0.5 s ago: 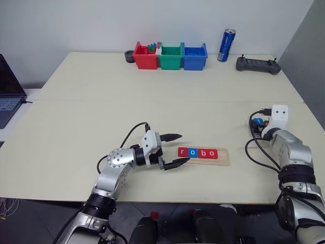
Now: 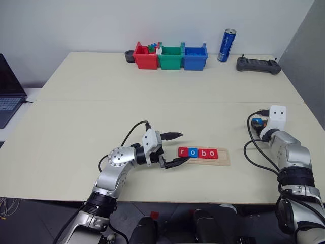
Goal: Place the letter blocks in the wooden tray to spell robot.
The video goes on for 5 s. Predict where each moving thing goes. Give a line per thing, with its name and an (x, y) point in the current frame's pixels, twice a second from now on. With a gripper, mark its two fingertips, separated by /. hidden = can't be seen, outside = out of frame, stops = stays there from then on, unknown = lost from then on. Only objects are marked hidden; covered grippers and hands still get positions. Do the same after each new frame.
blue letter t block: (257, 121) (257, 121) (257, 121) (259, 124) (260, 136) (259, 151) (257, 156) (256, 157) (256, 158) (255, 157) (246, 155)
right gripper: (253, 121)/(264, 122) (253, 121)/(264, 122) (253, 121)/(264, 122) (254, 124)/(265, 124) (255, 136)/(267, 135) (254, 151)/(266, 151) (249, 154)/(265, 154) (245, 143)/(254, 151) (249, 136)/(241, 154) (250, 148)/(248, 167) (242, 147)/(241, 163)

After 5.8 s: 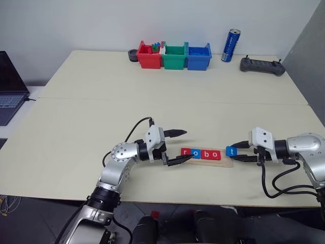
blue letter t block: (231, 151) (229, 152) (227, 154) (226, 155) (225, 156) stops
left gripper: (187, 132)/(194, 155) (187, 132)/(194, 155) (185, 132)/(193, 155) (186, 132)/(193, 154) (186, 131)/(193, 154) (186, 131)/(194, 154) (187, 131)/(194, 154) (186, 132)/(193, 154) (183, 133)/(191, 155) (177, 139)/(184, 161) (176, 142)/(182, 164)
right gripper: (231, 146)/(230, 157) (228, 147)/(227, 158) (226, 148)/(225, 160) (226, 147)/(225, 162) (225, 145)/(225, 164) (234, 138)/(232, 160) (233, 154)/(233, 157) (229, 155)/(229, 158) (234, 150)/(233, 158) (232, 148)/(231, 167) (226, 147)/(222, 169)

